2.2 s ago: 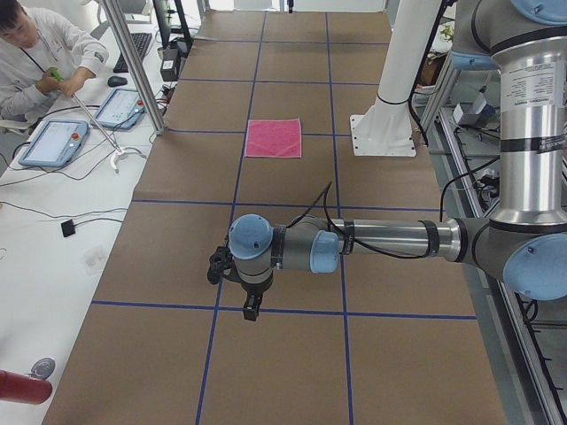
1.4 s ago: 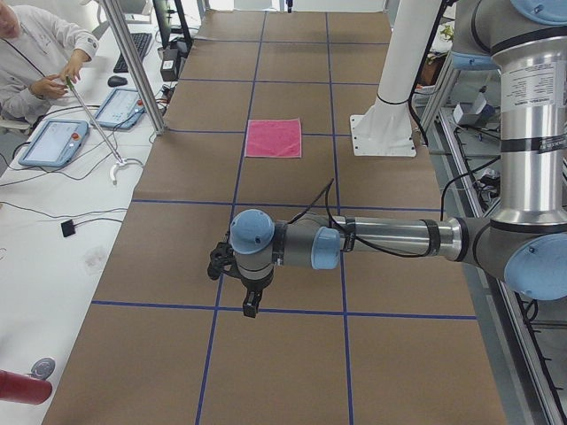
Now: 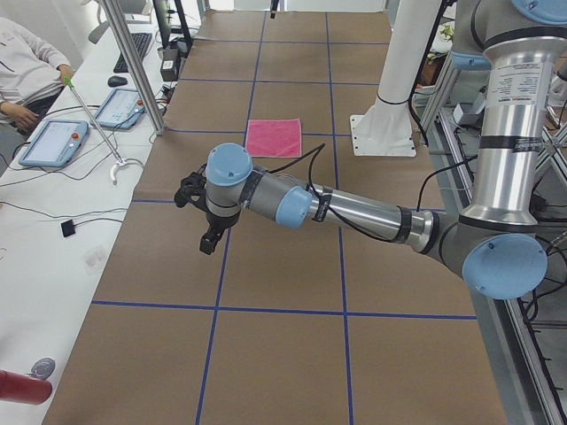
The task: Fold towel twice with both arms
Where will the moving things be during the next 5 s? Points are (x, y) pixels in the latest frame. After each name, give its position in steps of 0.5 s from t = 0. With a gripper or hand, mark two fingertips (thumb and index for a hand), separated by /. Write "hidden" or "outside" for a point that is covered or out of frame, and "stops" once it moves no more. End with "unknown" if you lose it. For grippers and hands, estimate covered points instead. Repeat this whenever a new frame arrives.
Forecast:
hand on the left: (35, 114)/(37, 121) (32, 84)/(37, 90) (29, 53)/(37, 59) (25, 40)/(34, 46) (20, 71)/(25, 79) (24, 92)/(27, 100) (34, 108)/(36, 115) (37, 112)/(39, 119) stops
hand on the right: (62, 78)/(68, 81) (41, 62)/(43, 64) (20, 46)/(18, 46) (4, 35)/(0, 33) outside outside outside outside outside outside outside
robot's left gripper: (211, 247)/(229, 221) (227, 220)/(238, 195) (251, 190)/(254, 166) (272, 169)/(270, 147) (285, 160)/(282, 140) (290, 158)/(287, 137) (291, 158)/(288, 137) (291, 158)/(288, 137) (291, 160)/(288, 139) (293, 162)/(290, 142) (299, 158)/(295, 142)
robot's right gripper: (273, 22)/(273, 16) (270, 46)/(274, 41) (276, 66)/(281, 62) (284, 80)/(292, 78) (291, 99)/(301, 98) (293, 111)/(302, 110) (294, 116)/(301, 115) (295, 119)/(299, 119) stops

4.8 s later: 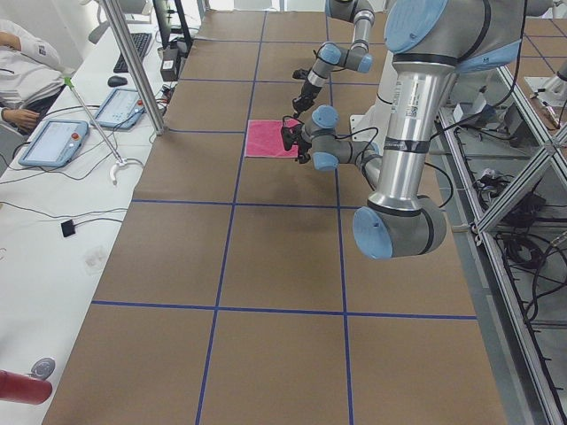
robot's left gripper: (297, 160)/(293, 142) (298, 156)/(293, 141) (296, 158)/(290, 143) (296, 158)/(290, 143) (297, 159)/(291, 144) (300, 158)/(294, 143) (299, 156)/(293, 141) (298, 154)/(292, 139) (298, 151)/(292, 136) stops

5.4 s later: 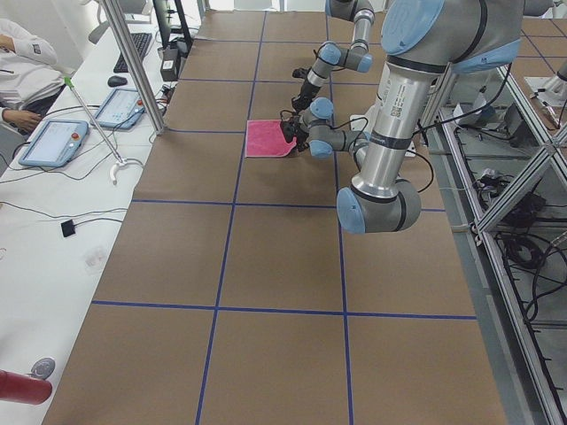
robot's left gripper: (295, 149)/(289, 134) (296, 152)/(290, 137) (298, 152)/(293, 140) (297, 150)/(294, 142) (298, 153)/(296, 146) (301, 154)/(299, 147) (302, 152)/(301, 148) (301, 150)/(301, 149) (302, 141)/(302, 141) (299, 138)/(299, 138) (288, 135)/(288, 135)

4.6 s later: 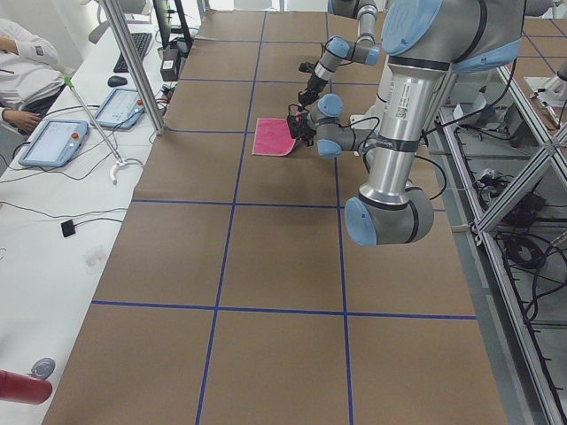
hand on the left: (38, 114)/(41, 120) (32, 114)/(34, 120) (24, 113)/(26, 119) (13, 111)/(17, 117) (11, 110)/(14, 117) (8, 110)/(11, 116) (6, 110)/(9, 116) (6, 110)/(9, 116) (6, 111)/(9, 117) outside outside
robot's left gripper: (297, 138)/(297, 138) (285, 135)/(285, 135) (273, 138)/(273, 138) (270, 139)/(270, 139) (267, 139)/(267, 139) (266, 142)/(266, 142) (265, 143)/(265, 143) (262, 143)/(262, 143) (260, 145)/(260, 145) (261, 148)/(259, 141) (267, 148)/(263, 130)
robot's right gripper: (297, 111)/(297, 111) (287, 108)/(287, 108) (281, 108)/(281, 108) (276, 107)/(276, 107) (273, 106)/(273, 106) (268, 110)/(268, 110) (267, 111)/(267, 111) (266, 111)/(266, 111) (266, 111)/(266, 111) (261, 111)/(269, 111) (258, 106)/(270, 102)

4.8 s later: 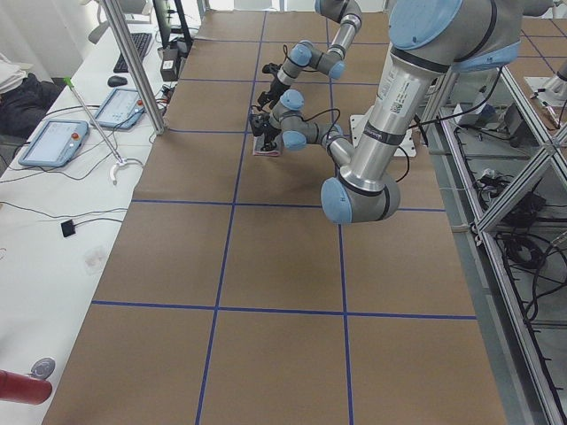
robot's left gripper: (263, 149)/(260, 135) (270, 149)/(266, 131) (277, 153)/(271, 136) (280, 155)/(275, 139) (280, 156)/(275, 142) (278, 154)/(274, 143) (277, 155)/(273, 143) (277, 156)/(273, 144) (276, 154)/(274, 149) (275, 153)/(275, 151) (269, 152)/(269, 152)
robot's right gripper: (259, 110)/(271, 108) (259, 99)/(269, 94) (260, 84)/(267, 76) (260, 68)/(263, 59) stops

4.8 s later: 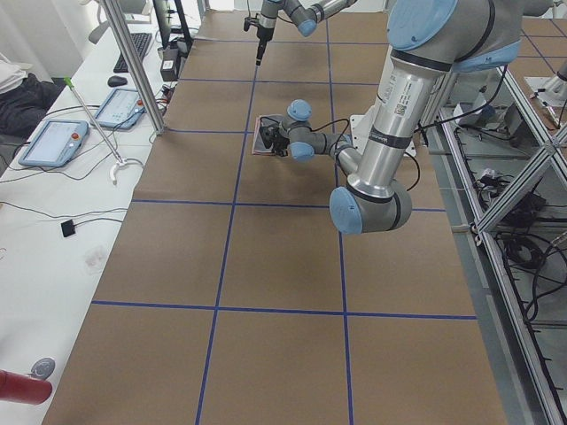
pink and grey towel: (268, 135) (265, 141) (262, 148) (262, 148) (265, 145) (268, 141) stops
robot's left gripper: (274, 152)/(274, 152) (263, 157)/(263, 157) (260, 155)/(260, 155) (265, 138)/(265, 138) (276, 128)/(276, 128) (277, 125)/(277, 125) (276, 124)/(276, 124) (275, 125)/(274, 121) (273, 127)/(272, 111) (267, 142)/(270, 127) (245, 182)/(256, 166)
robot's right gripper: (260, 66)/(262, 57) (260, 63)/(263, 54) (262, 52)/(263, 43) (263, 48)/(264, 39) (263, 48)/(264, 39) (263, 48)/(264, 39) (263, 48)/(264, 39) (263, 48)/(264, 39) (264, 47)/(264, 38) (269, 31)/(268, 22) (282, 8)/outside

